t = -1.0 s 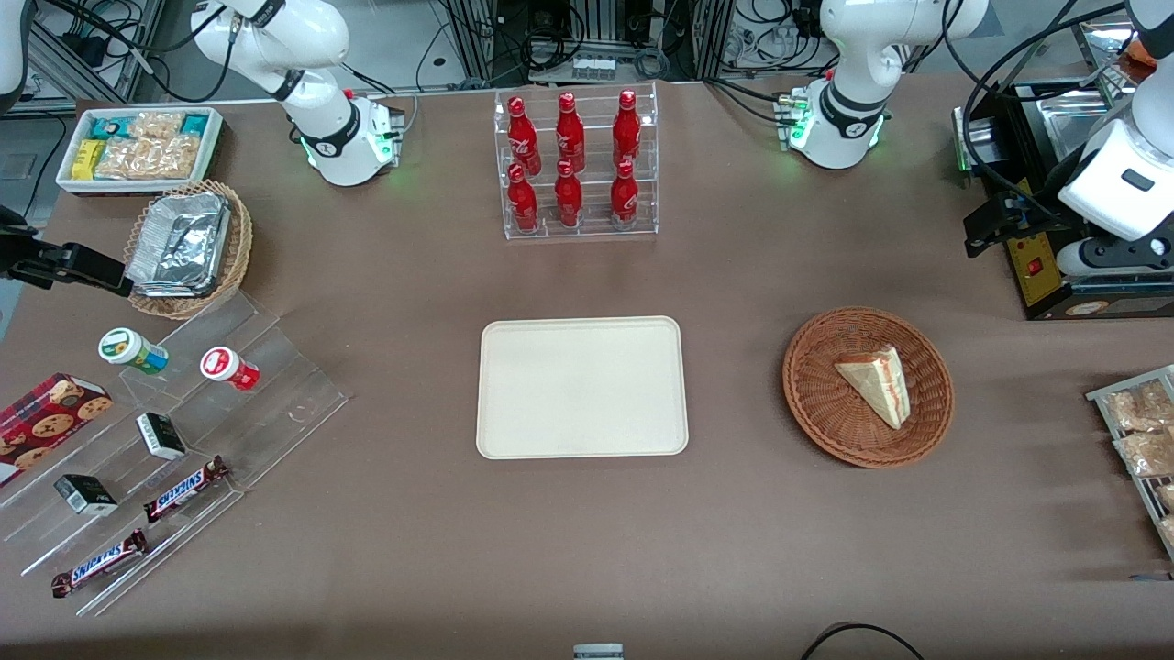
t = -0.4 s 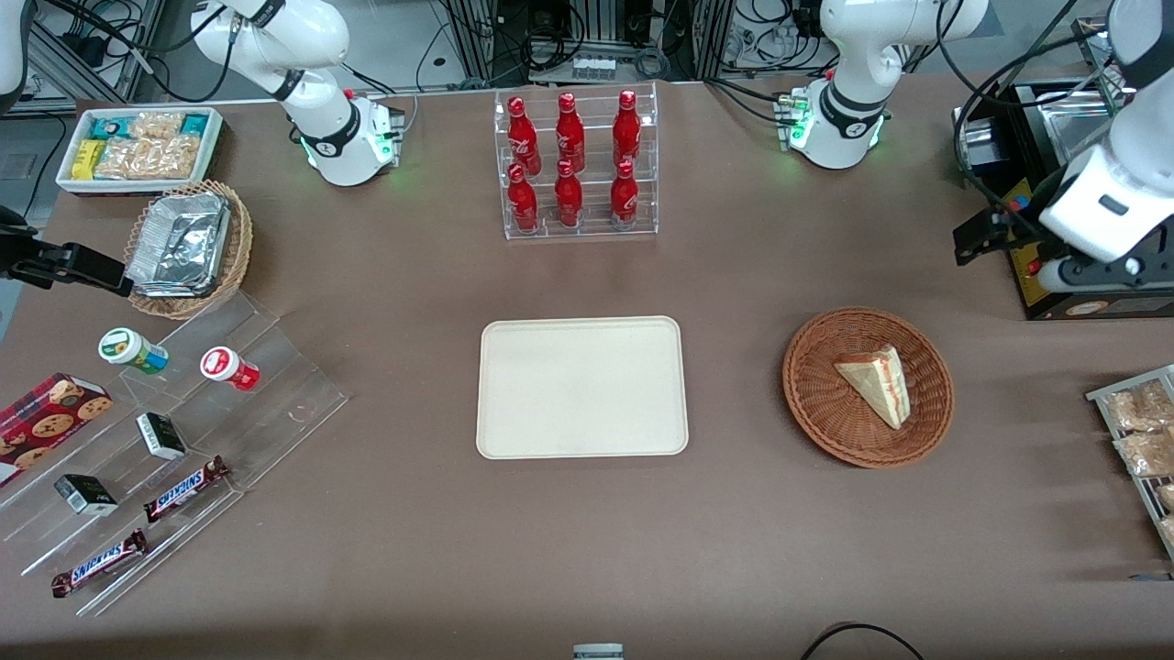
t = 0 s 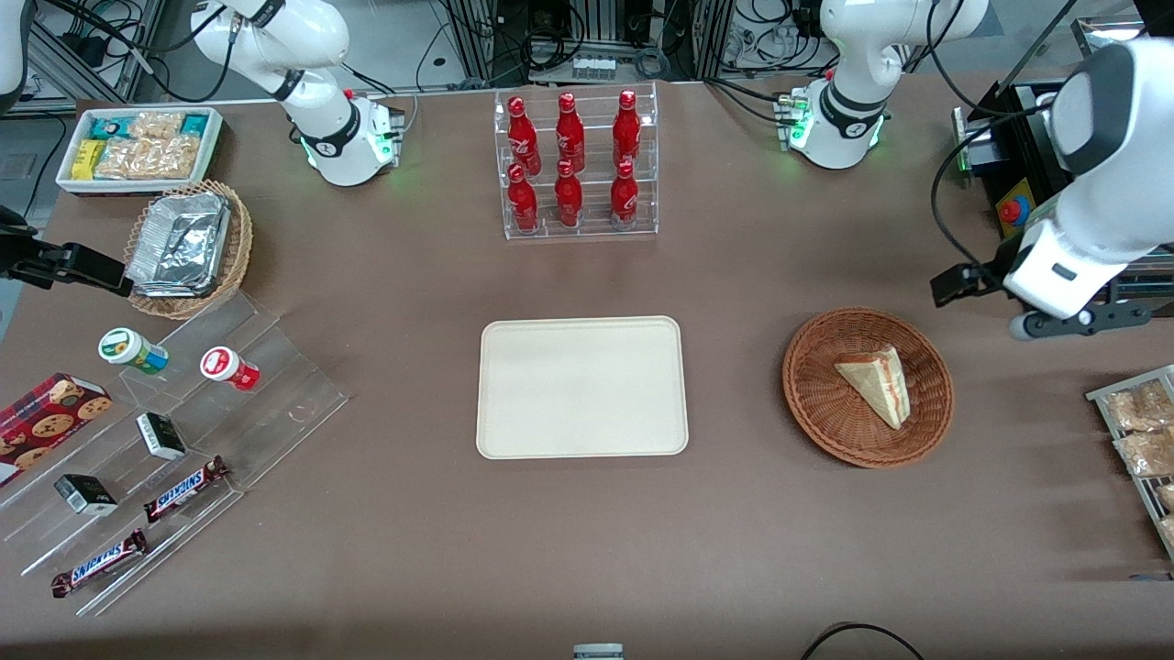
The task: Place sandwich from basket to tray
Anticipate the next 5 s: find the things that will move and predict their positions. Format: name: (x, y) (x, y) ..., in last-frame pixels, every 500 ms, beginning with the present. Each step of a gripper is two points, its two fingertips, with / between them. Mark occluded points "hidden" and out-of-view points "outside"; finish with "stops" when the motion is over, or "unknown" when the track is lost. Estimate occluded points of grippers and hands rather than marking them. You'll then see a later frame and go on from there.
triangular sandwich: (879, 383) (879, 383) (879, 383) (879, 383) (879, 383) (881, 381) (882, 372) (806, 362) (711, 360) (642, 372) (607, 382)
gripper: (939, 301)/(1004, 292) (903, 337)/(957, 321) (886, 359)/(927, 331) (874, 371)/(912, 342) (860, 373)/(895, 345) (868, 364)/(881, 353) (873, 351)/(880, 345) (801, 333)/(810, 330) (701, 319)/(710, 317) (619, 335)/(628, 333) (604, 360)/(613, 358)

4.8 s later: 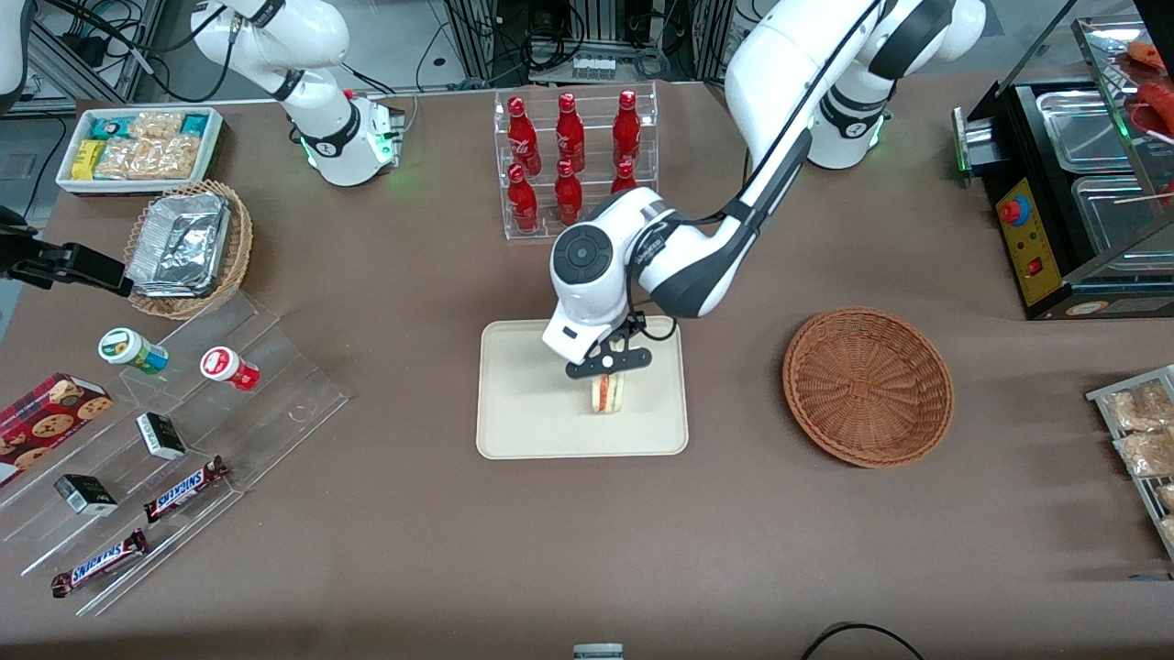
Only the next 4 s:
gripper: (605, 345)/(613, 343) (605, 365)/(613, 364) (606, 375)/(615, 373) (586, 378)/(627, 372) (580, 380)/(629, 372) (591, 378)/(645, 365) (684, 401)/(742, 381) (817, 366)/(881, 348) (923, 264)/(998, 265)

